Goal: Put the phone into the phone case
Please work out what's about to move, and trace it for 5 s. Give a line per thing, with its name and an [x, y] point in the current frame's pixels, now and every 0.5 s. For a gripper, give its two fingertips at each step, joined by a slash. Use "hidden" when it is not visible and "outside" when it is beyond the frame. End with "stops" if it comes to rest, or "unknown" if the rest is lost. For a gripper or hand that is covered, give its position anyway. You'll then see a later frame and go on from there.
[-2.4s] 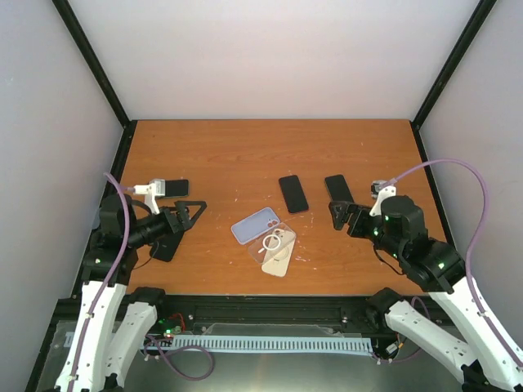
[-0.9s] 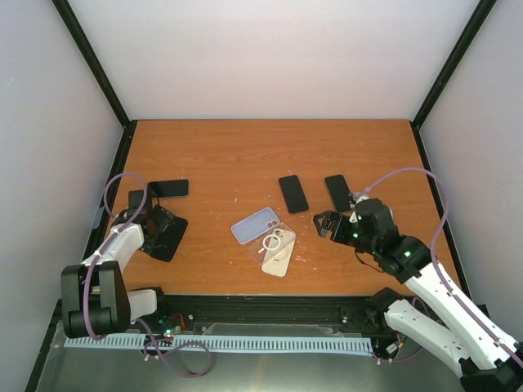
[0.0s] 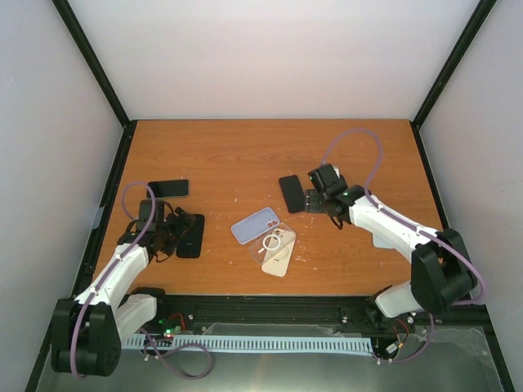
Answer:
black phone: [293, 194] [293, 194] [293, 194] [293, 194] [296, 196] [302, 203] [308, 205] [310, 207] [311, 209] stops
robot's left gripper: [177, 240]/[193, 217] [180, 221]/[205, 205] [181, 233]/[208, 223] [180, 231]/[207, 223] [191, 227]/[208, 223] [192, 221]/[217, 214] [182, 231]/[209, 224] [178, 230]/[206, 225] [189, 225]/[206, 221] [214, 229]/[232, 221] [178, 231]/[205, 221]
robot's right gripper: [311, 199]/[334, 199] [292, 183]/[315, 181] [283, 191]/[306, 185] [282, 196]/[304, 189] [284, 196]/[303, 190] [290, 203]/[309, 198] [297, 205]/[316, 201] [298, 206]/[318, 202] [300, 208]/[319, 204] stops

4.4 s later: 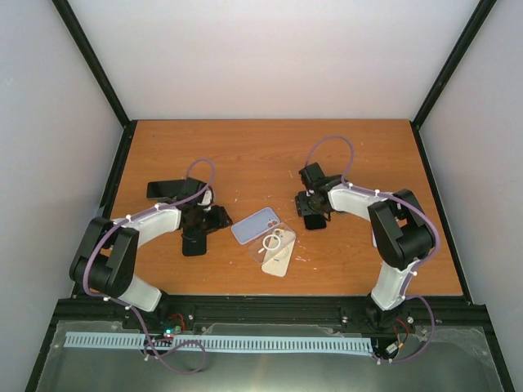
black phone: [312, 210] [313, 210] [315, 211] [315, 212] [313, 214] [310, 214] [310, 214] [310, 213] [305, 212] [284, 212] [249, 216]
lavender phone case: [255, 225] [255, 225] [255, 225] [255, 225] [254, 225] [255, 226] [254, 226] [252, 220] [239, 219] [236, 225] [238, 226]
robot's left gripper: [217, 228]/[231, 222] [179, 230]/[206, 220] [212, 214]/[229, 211] [237, 218]/[250, 219] [233, 222]/[233, 222] [230, 217]/[241, 218] [237, 216]/[246, 219] [238, 218]/[244, 219] [230, 222]/[230, 222] [222, 235]/[225, 234] [196, 224]/[213, 206]
robot's right gripper: [301, 208]/[320, 205] [302, 210]/[321, 206] [303, 210]/[323, 207] [305, 211]/[325, 208] [302, 212]/[321, 211] [299, 210]/[319, 210] [299, 211]/[319, 211] [299, 210]/[319, 210] [296, 209]/[315, 210] [274, 208]/[293, 210] [237, 210]/[256, 210]

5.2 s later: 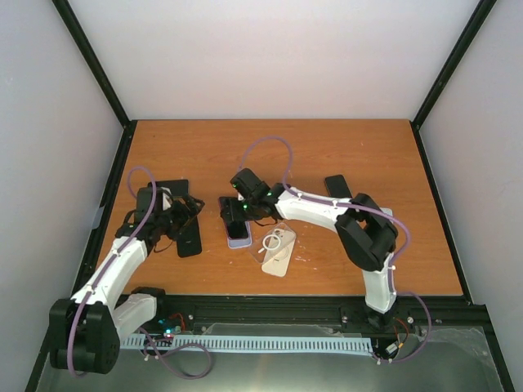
black phone: [233, 217] [233, 221] [235, 224] [236, 227] [236, 227] [236, 227] [236, 227] [236, 227] [236, 228] [232, 231] [229, 232]
robot's left gripper: [186, 223]/[203, 203] [186, 227]/[203, 208] [186, 229]/[204, 211] [192, 229]/[208, 216] [210, 226]/[218, 220] [216, 225]/[222, 220] [222, 225]/[225, 222] [228, 225]/[228, 225] [226, 228]/[228, 226] [222, 231]/[227, 227] [219, 234]/[226, 229]
robot's right gripper: [222, 215]/[241, 214] [221, 220]/[241, 219] [224, 223]/[244, 223] [224, 222]/[248, 221] [241, 219]/[253, 218] [241, 222]/[251, 222] [241, 225]/[250, 225] [241, 225]/[249, 225] [238, 225]/[246, 226] [235, 226]/[242, 228] [231, 224]/[238, 226]

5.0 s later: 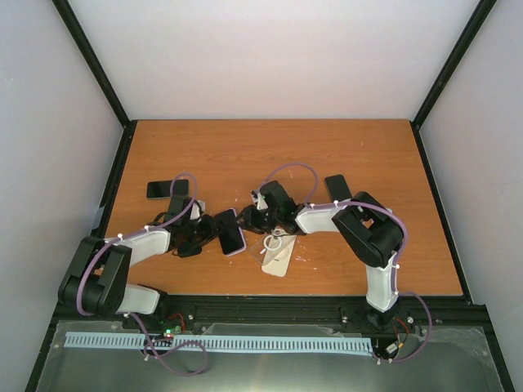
black phone: [229, 232] [227, 232] [228, 233] [230, 229] [236, 221] [239, 227] [240, 226] [241, 228] [242, 230] [240, 225] [236, 206]
lavender phone case: [230, 232] [228, 233] [229, 233] [231, 229] [237, 221] [240, 227] [241, 226] [242, 228] [242, 230] [240, 225] [236, 206]
robot's left gripper: [219, 234]/[226, 229] [218, 235]/[225, 230] [219, 236]/[226, 231] [219, 229]/[233, 219] [218, 215]/[230, 208] [228, 212]/[227, 212] [227, 211]/[227, 211] [225, 208]/[226, 207] [224, 203]/[224, 203] [222, 204]/[225, 202] [226, 217]/[227, 215]
robot's right gripper: [231, 224]/[238, 227] [229, 223]/[235, 226] [231, 230]/[234, 231] [234, 226]/[236, 226] [242, 216]/[243, 216] [247, 223]/[247, 223] [248, 222]/[248, 222] [250, 225]/[250, 224] [249, 226]/[249, 226] [248, 221]/[248, 221] [244, 202]/[245, 203]

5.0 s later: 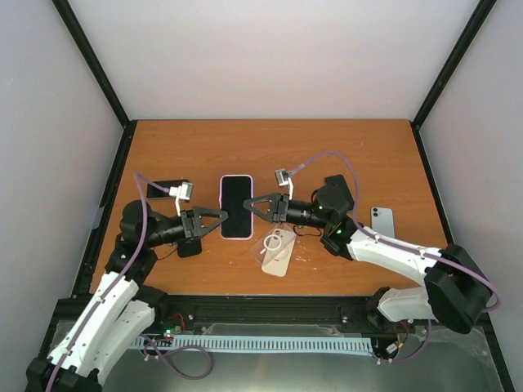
black phone: [236, 207] [237, 203] [238, 197] [239, 198] [248, 193] [268, 180] [281, 181] [286, 187] stops
lavender phone case: [236, 207] [237, 203] [238, 197] [239, 198] [248, 193] [268, 180] [282, 181] [286, 187] stops
robot's left gripper: [226, 217]/[227, 215] [228, 215]/[228, 214] [228, 209]/[228, 209] [229, 209]/[229, 209] [224, 210]/[229, 206] [209, 221]/[225, 209] [182, 240]/[202, 220] [171, 248]/[192, 227] [170, 249]/[191, 230] [175, 245]/[201, 230] [177, 241]/[199, 230]
robot's right gripper: [244, 203]/[245, 204] [244, 199]/[245, 200] [242, 212]/[245, 214] [246, 218]/[247, 218] [251, 219]/[252, 219] [274, 193]/[275, 193] [285, 194]/[287, 195] [288, 197]/[293, 200] [286, 188]/[306, 197] [289, 182]/[309, 191] [291, 183]/[310, 193]

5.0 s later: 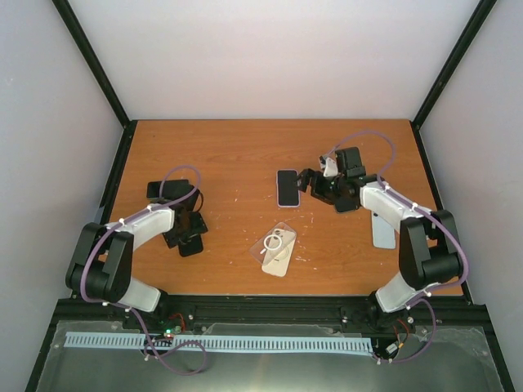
black phone case: [189, 234] [209, 224] [225, 215] [227, 213] [235, 214] [232, 221] [229, 228] stops
robot's left gripper: [177, 240]/[200, 230] [206, 229]/[223, 216] [224, 223]/[234, 209] [223, 222]/[233, 206] [193, 214]/[209, 192] [167, 225]/[182, 199] [166, 221]/[176, 193] [164, 218]/[171, 193] [158, 195]/[163, 171] [161, 198]/[166, 176] [162, 202]/[167, 182]
robot's right gripper: [291, 184]/[310, 193] [254, 218]/[268, 219] [234, 227]/[241, 228] [231, 226]/[231, 226] [230, 230]/[230, 230] [221, 246]/[225, 247] [219, 234]/[241, 234] [239, 233]/[262, 228] [244, 234]/[268, 230] [250, 231]/[275, 226] [251, 230]/[276, 225]

